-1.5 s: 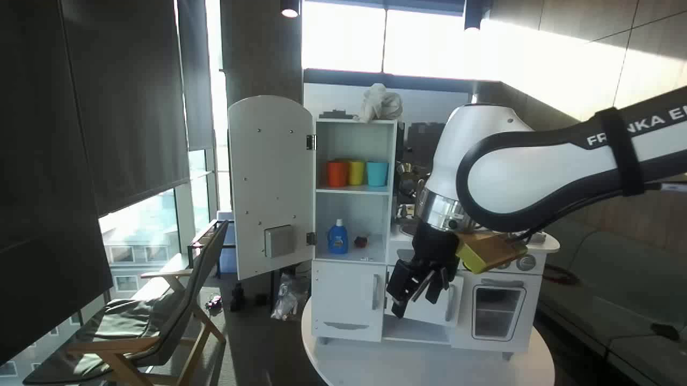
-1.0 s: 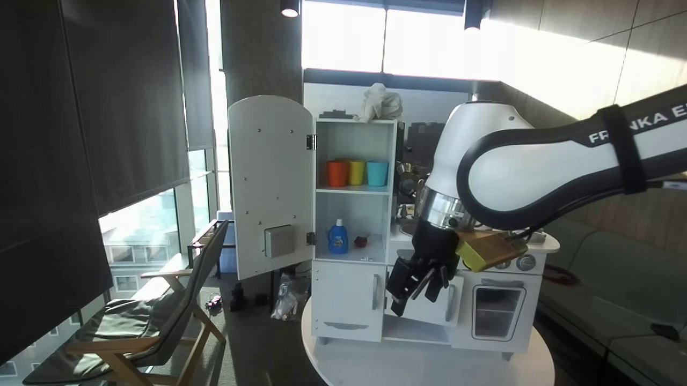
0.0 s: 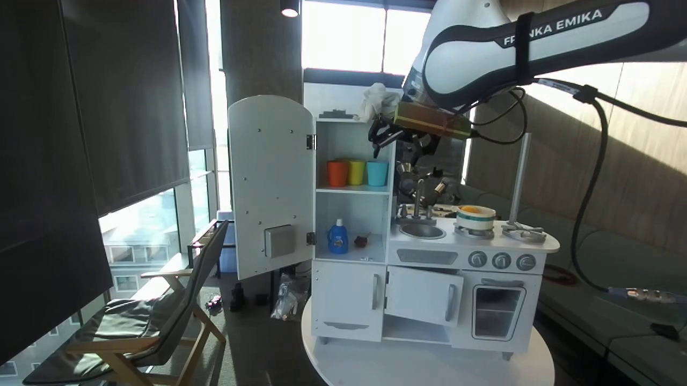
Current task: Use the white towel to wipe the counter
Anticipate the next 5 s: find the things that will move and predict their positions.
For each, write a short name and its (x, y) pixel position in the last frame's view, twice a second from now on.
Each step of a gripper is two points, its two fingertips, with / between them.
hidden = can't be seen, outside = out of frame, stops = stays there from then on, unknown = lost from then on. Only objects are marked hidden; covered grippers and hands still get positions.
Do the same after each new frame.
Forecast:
white towel: (380, 104) (380, 104) (380, 104) hidden hidden hidden hidden (427, 140) (440, 197) (464, 251) (475, 293)
gripper: (411, 162)/(377, 155) (410, 117)/(379, 108) (393, 109)/(366, 98) (393, 106)/(368, 96) (387, 103)/(371, 97) (378, 98)/(375, 97) (396, 86)/(392, 85) (418, 109)/(414, 109) (433, 170)/(429, 170) (458, 225)/(454, 225) (468, 264)/(464, 264)

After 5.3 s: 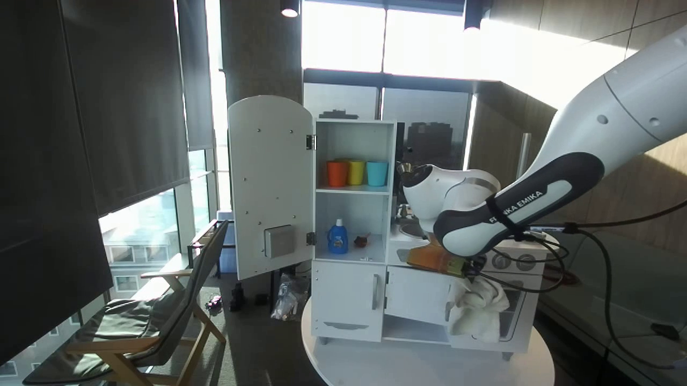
white towel: (478, 308) (476, 327) (477, 326) (479, 322) (483, 313) (485, 304) (482, 287) (471, 281) (457, 276) (449, 269) (435, 263)
gripper: (470, 278)/(466, 277) (472, 301)/(468, 299) (472, 302)/(469, 300) (478, 296)/(475, 295) (483, 290)/(481, 288) (483, 281)/(482, 279) (483, 262)/(482, 260) (476, 240)/(475, 237) (452, 250)/(451, 247) (444, 254)/(443, 252) (412, 245)/(410, 242)

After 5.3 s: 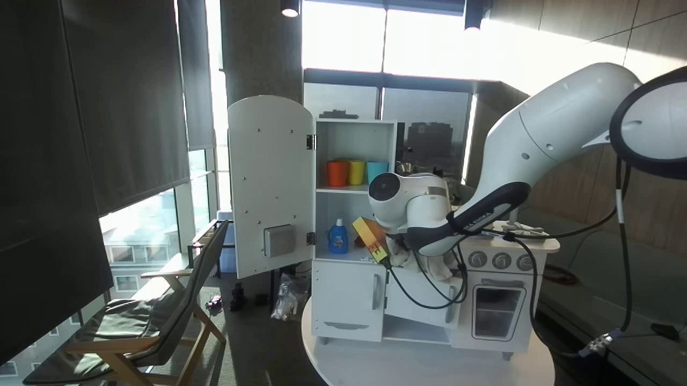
white towel: (423, 259) (431, 270) (437, 269) (442, 268) (440, 261) (431, 249) (427, 222) (439, 174) (445, 124) (414, 95) (379, 104)
gripper: (400, 243)/(399, 240) (417, 251)/(415, 249) (434, 253)/(433, 250) (442, 253)/(440, 251) (413, 243)/(411, 241) (405, 231)/(403, 228) (419, 202)/(418, 199) (440, 149)/(438, 146) (451, 87)/(450, 83) (411, 53)/(410, 49) (366, 74)/(364, 70)

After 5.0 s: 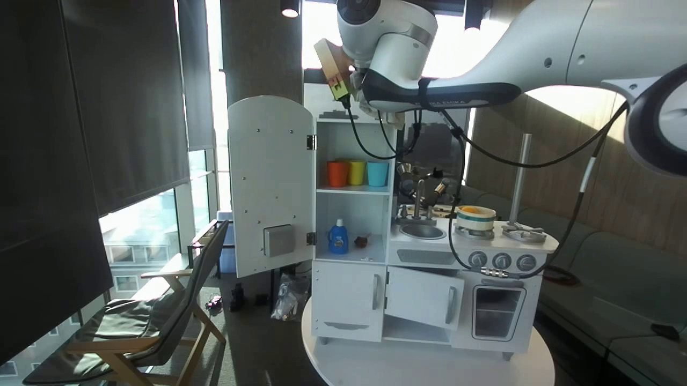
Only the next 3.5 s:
gripper: (366, 74)/(364, 70) (367, 89)/(365, 86) (378, 94)/(375, 88) (380, 90)/(370, 70) (381, 88)/(368, 63) (396, 91)/(378, 70) (415, 111)/(391, 95) (438, 143)/(411, 129)

